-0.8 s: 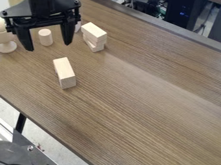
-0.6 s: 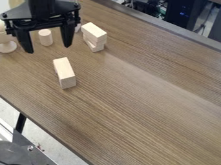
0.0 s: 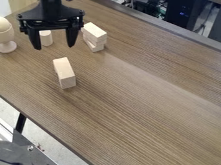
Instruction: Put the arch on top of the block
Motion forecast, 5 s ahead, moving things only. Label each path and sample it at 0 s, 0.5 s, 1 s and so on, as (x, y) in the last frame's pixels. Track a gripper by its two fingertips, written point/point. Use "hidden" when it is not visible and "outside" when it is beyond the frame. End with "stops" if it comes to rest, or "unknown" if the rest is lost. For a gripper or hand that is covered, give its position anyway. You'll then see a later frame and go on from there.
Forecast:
wooden arch block: (65, 73) (65, 73) (65, 73) (63, 74) (62, 63) (61, 50) (77, 36) (89, 28) (94, 23) (96, 22) (96, 22)
black robot gripper: (39, 50)/(71, 47) (46, 60)/(75, 56) (48, 71)/(76, 66) (46, 81)/(74, 76) (48, 72)/(73, 67) (51, 58)/(73, 53) (69, 43)/(88, 38) (82, 34)/(100, 29) (89, 29)/(105, 23) (92, 28)/(108, 21) (94, 27)/(109, 20)

